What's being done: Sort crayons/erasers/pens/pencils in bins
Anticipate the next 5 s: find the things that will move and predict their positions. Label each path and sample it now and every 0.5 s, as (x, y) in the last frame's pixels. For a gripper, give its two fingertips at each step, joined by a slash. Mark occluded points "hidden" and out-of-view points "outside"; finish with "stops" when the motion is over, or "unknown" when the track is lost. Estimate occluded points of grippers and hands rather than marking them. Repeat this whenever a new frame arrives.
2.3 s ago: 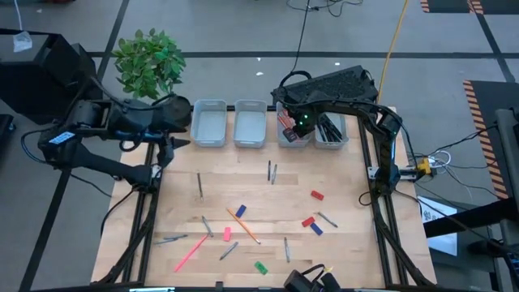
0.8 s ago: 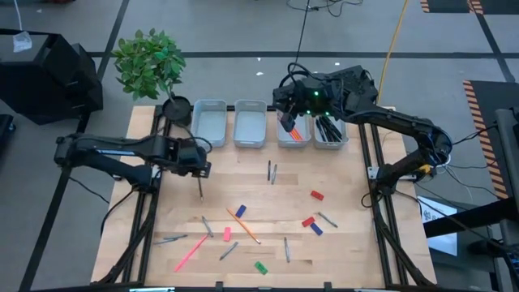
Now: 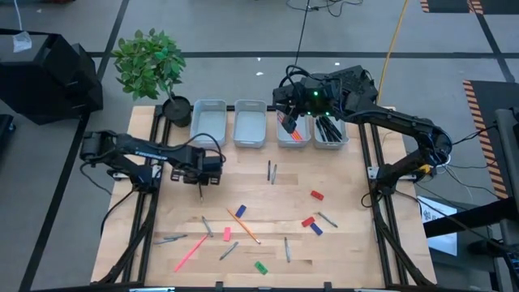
dark brown pencil: (200, 187) (201, 189) (206, 187) (212, 185) (217, 183) (217, 183) hidden hidden hidden hidden hidden
robot's left gripper: (197, 182)/(202, 183) (200, 183)/(204, 184) (202, 185)/(203, 185) (227, 164)/(227, 164) (227, 151)/(228, 151) (215, 167)/(221, 168) (218, 176)/(223, 177) (217, 179)/(222, 180) (207, 174)/(212, 175) (196, 174)/(205, 176) (199, 171)/(204, 172)
robot's right gripper: (274, 106)/(276, 102) (274, 106)/(276, 102) (276, 104)/(278, 100) (283, 110)/(286, 104) (282, 133)/(285, 125) (281, 133)/(284, 124) (279, 137)/(282, 129) (279, 157)/(283, 148) (280, 161)/(283, 152) (281, 162)/(285, 154) (285, 164)/(289, 156)

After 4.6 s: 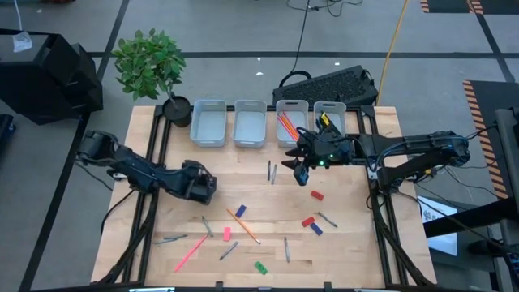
dark brown pencil: hidden hidden hidden hidden hidden hidden (226, 178) (231, 176) (231, 174) (237, 169) (240, 167)
robot's left gripper: (198, 174)/(206, 176) (200, 171)/(204, 172) (204, 172)/(205, 172) (204, 173)/(205, 173) (206, 174)/(207, 174) (216, 174)/(217, 174) (236, 163)/(237, 163) (244, 166)/(244, 167) (243, 163)/(243, 164) (248, 154)/(248, 155) (249, 154)/(250, 155)
robot's right gripper: (282, 162)/(286, 154) (286, 165)/(289, 156) (287, 171)/(289, 162) (287, 178)/(289, 169) (288, 181)/(289, 172) (284, 180)/(285, 170) (269, 184)/(271, 178) (240, 193)/(241, 186) (234, 174)/(235, 166) (234, 170)/(235, 163) (234, 169)/(235, 164)

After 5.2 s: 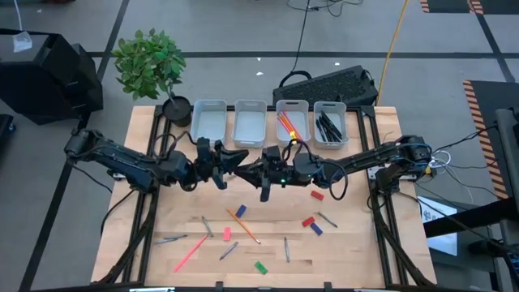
dark brown pencil: (239, 166) (243, 171) hidden (285, 126) (285, 127) (285, 127) hidden (288, 128) stops
robot's left gripper: (249, 154)/(250, 155) (244, 156)/(244, 158) (211, 143)/(211, 146) (215, 135)/(216, 138) (223, 145)/(226, 147) (231, 154)/(233, 157) (232, 158)/(234, 161) (232, 163)/(234, 166) (237, 167)/(242, 175) stops
robot's right gripper: (234, 168)/(235, 166) (236, 167)/(236, 166) (267, 138)/(267, 137) (289, 121)/(290, 121) (289, 125)/(290, 125) (286, 122)/(289, 119) (266, 139)/(269, 134) (267, 171)/(271, 167) (270, 176)/(275, 174) (272, 171)/(277, 170) (275, 172)/(278, 171)

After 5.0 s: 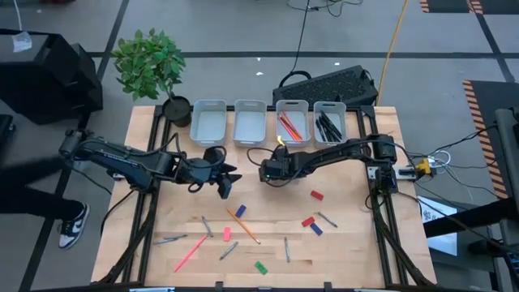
robot's left gripper: (238, 169)/(242, 177) (238, 170)/(242, 178) (237, 162)/(242, 169) (227, 145)/(231, 153) (222, 141)/(225, 148) (221, 140)/(225, 147) (221, 140)/(225, 147) (228, 152)/(233, 159) (245, 173)/(251, 179) (270, 173)/(278, 177) (267, 171)/(275, 173)
robot's right gripper: (275, 172)/(278, 171) (280, 171)/(280, 170) (278, 154)/(279, 154) (255, 119)/(256, 119) (242, 118)/(243, 118) (249, 126)/(250, 125) (250, 135)/(252, 134) (246, 121)/(251, 116) (283, 128)/(289, 122) (313, 139)/(317, 134) (314, 142)/(318, 136)

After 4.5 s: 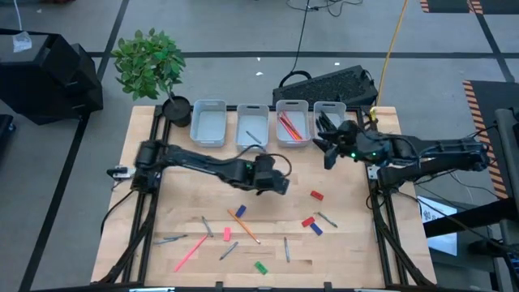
robot's left gripper: (270, 173)/(278, 177) (267, 171)/(275, 173) (265, 170)/(274, 172) (265, 172)/(266, 172) (265, 175)/(266, 176) (266, 145)/(267, 146) (254, 117)/(255, 117) (251, 126)/(253, 127) (250, 130)/(253, 131) (246, 123)/(253, 126) (242, 124)/(249, 130)
robot's right gripper: (313, 139)/(317, 134) (314, 142)/(318, 136) (314, 143)/(318, 137) (314, 143)/(317, 138) (313, 144)/(317, 138) (310, 145)/(313, 139) (310, 144)/(313, 139) (310, 144)/(312, 139) (309, 147)/(311, 142) (305, 182)/(307, 175) (315, 198)/(320, 187)

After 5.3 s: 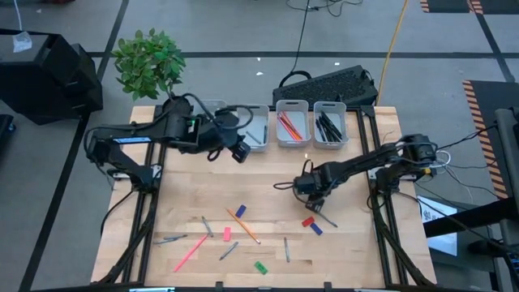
robot's left gripper: (238, 130)/(245, 137) (240, 138)/(247, 144) (204, 116)/(211, 123) (204, 146)/(209, 150) (242, 164)/(247, 163) (257, 171)/(262, 169) (264, 174)/(270, 174) (265, 177)/(271, 177) (265, 177)/(269, 177) (268, 175)/(268, 175) (252, 161)/(252, 161)
robot's right gripper: (317, 199)/(321, 189) (317, 198)/(320, 192) (316, 197)/(318, 193) (293, 186)/(294, 182) (270, 174)/(271, 170) (268, 176)/(269, 172) (268, 178)/(268, 174) (267, 176)/(268, 172) (268, 177)/(268, 173) (267, 180)/(268, 174) (275, 168)/(277, 154)

